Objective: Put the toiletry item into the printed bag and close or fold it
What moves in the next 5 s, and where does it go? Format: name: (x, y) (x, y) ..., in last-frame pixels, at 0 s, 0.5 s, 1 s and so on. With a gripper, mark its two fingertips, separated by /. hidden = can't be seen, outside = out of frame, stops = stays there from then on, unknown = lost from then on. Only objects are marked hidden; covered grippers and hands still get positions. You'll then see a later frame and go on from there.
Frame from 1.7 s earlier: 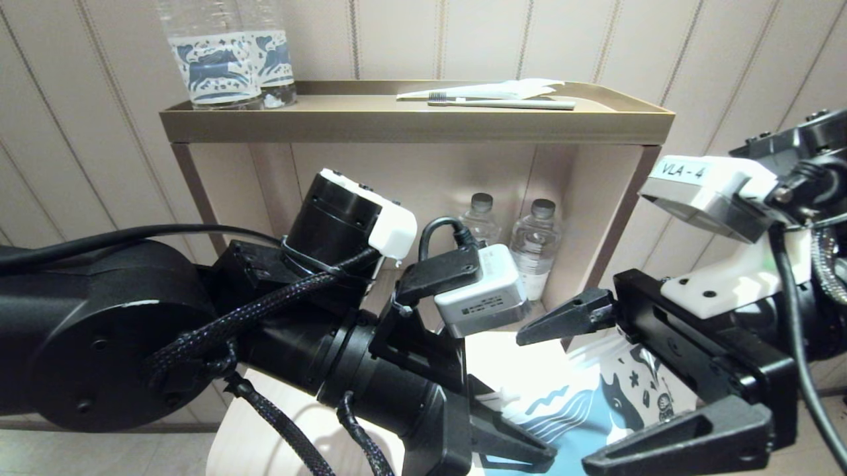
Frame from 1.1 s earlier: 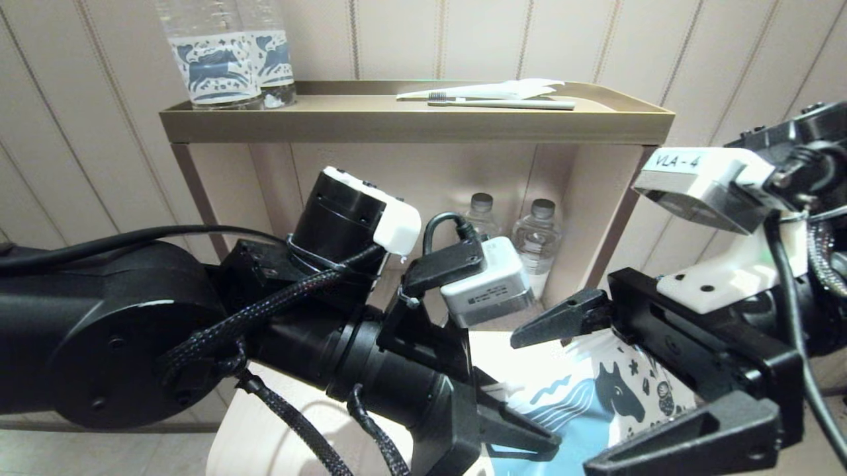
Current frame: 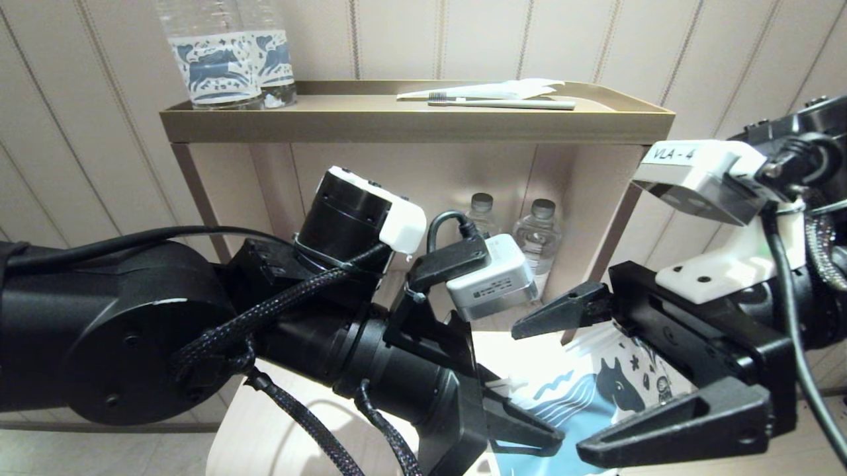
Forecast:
blue horse-print zip bag: (586, 409) (586, 409) (585, 414) (571, 423) (553, 419) (553, 411) (552, 404) (556, 413) (561, 424) (559, 407) (537, 378)
robot's left gripper: (564, 430)/(566, 434) (566, 427)/(568, 430) (565, 431)/(567, 434) (563, 432)/(564, 435) (540, 423)/(541, 426) (487, 415)/(488, 418) (523, 407)/(524, 410) (532, 429)/(533, 433) (531, 441)/(532, 445) (523, 425)/(523, 428) (492, 379)/(493, 382)
robot's right gripper: (580, 455)/(512, 330) (574, 442)/(515, 320) (557, 417)/(525, 341) (540, 375)/(538, 371) (542, 340)/(541, 337) (557, 319)/(556, 315) (545, 325)/(544, 322) (560, 343)/(558, 339) (574, 390)/(551, 319) (594, 420)/(556, 310) (593, 438)/(551, 315)

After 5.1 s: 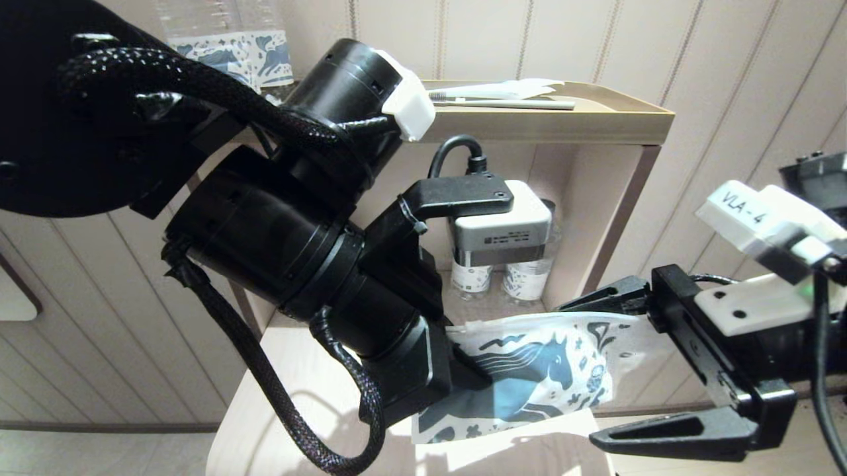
blue horse-print zip bag: (535, 374) (533, 383) (532, 392) (533, 373) (535, 360) (538, 357) (540, 356) (541, 356) stops
robot's left gripper: (490, 375)/(491, 379) (487, 370)/(488, 373) (495, 394)/(496, 397) (483, 352)/(502, 415) (446, 314)/(470, 399) (455, 301)/(491, 390) (463, 303)/(502, 399) (464, 302)/(503, 399) (467, 291)/(510, 385) (462, 307)/(515, 389) (466, 276)/(529, 351)
robot's right gripper: (591, 438)/(549, 315) (573, 398)/(552, 334) (567, 358)/(566, 353) (564, 350)/(563, 345) (565, 344)/(564, 340) (567, 344)/(565, 339) (569, 342)/(568, 337) (569, 342)/(568, 337) (569, 342)/(568, 338) (569, 339)/(568, 334) (570, 336)/(569, 331)

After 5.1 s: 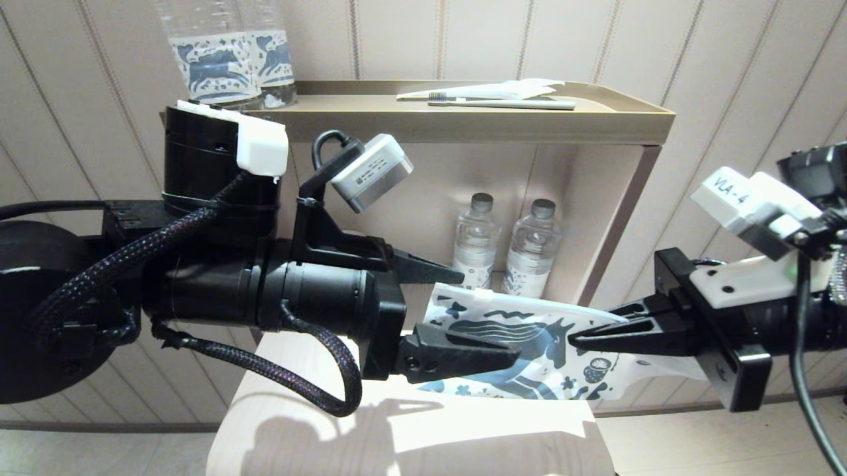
blue horse-print zip bag: (543, 349) (543, 349) (542, 349) (538, 351) (530, 353) (527, 358) (546, 387) (548, 398) stops
robot's left gripper: (465, 278)/(527, 354) (471, 278)/(533, 350) (474, 289)/(522, 346) (500, 322)/(501, 324) (499, 331)/(500, 333) (510, 341)/(511, 343) (540, 367)/(542, 369) (548, 377)/(549, 380) stops
robot's right gripper: (570, 336)/(568, 331) (570, 337)/(568, 332) (570, 337)/(568, 332) (568, 339)/(566, 334) (566, 342)/(563, 329) (573, 361)/(555, 293) (559, 378)/(530, 294) (525, 402)/(495, 307) (533, 397)/(499, 297) (558, 413)/(501, 301) (553, 423)/(497, 308)

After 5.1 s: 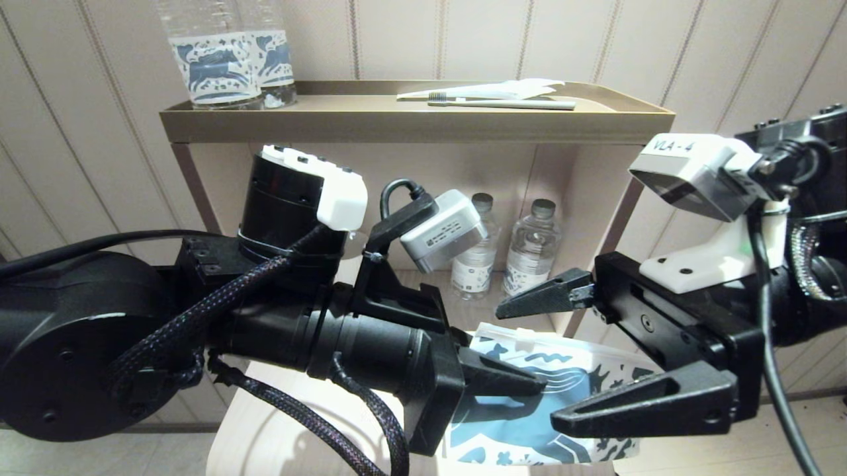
blue horse-print zip bag: (548, 399) (549, 397) (549, 396) (550, 395) (550, 397) (520, 379) (461, 348) (394, 309) (371, 292) (378, 320) (400, 374)
robot's left gripper: (547, 380)/(549, 382) (548, 378)/(549, 380) (548, 377)/(549, 379) (548, 376)/(550, 378) (546, 376)/(548, 379) (498, 333)/(500, 335) (418, 274)/(419, 275) (337, 227)/(337, 228) (314, 221)/(314, 222) (340, 276)/(341, 278) (381, 340)/(383, 341)
robot's right gripper: (553, 425)/(496, 309) (551, 431)/(495, 313) (544, 415)/(498, 318) (517, 361)/(514, 355) (519, 365)/(516, 359) (527, 361)/(524, 355) (531, 354)/(529, 348) (536, 349)/(533, 343) (535, 349)/(531, 340) (556, 322)/(536, 269) (654, 205)/(623, 171)

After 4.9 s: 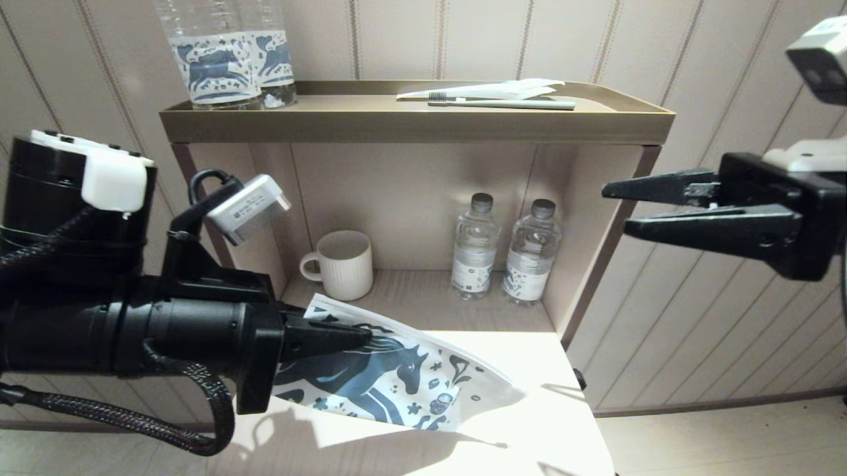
blue horse-print zip bag: (390, 374) (428, 374) (436, 345) (430, 349) (425, 358) stops
robot's left gripper: (371, 333)/(372, 334) (413, 350)/(414, 351) (416, 297)/(418, 298) (386, 291)/(428, 293) (315, 294)/(366, 297) (138, 344)/(140, 343) outside outside outside outside outside
robot's right gripper: (626, 223)/(603, 188) (710, 174)/(676, 151) (722, 156)/(720, 155) (718, 163)/(716, 161) (713, 165)/(711, 164) (710, 203)/(708, 202) (813, 342)/(813, 341) outside outside outside outside

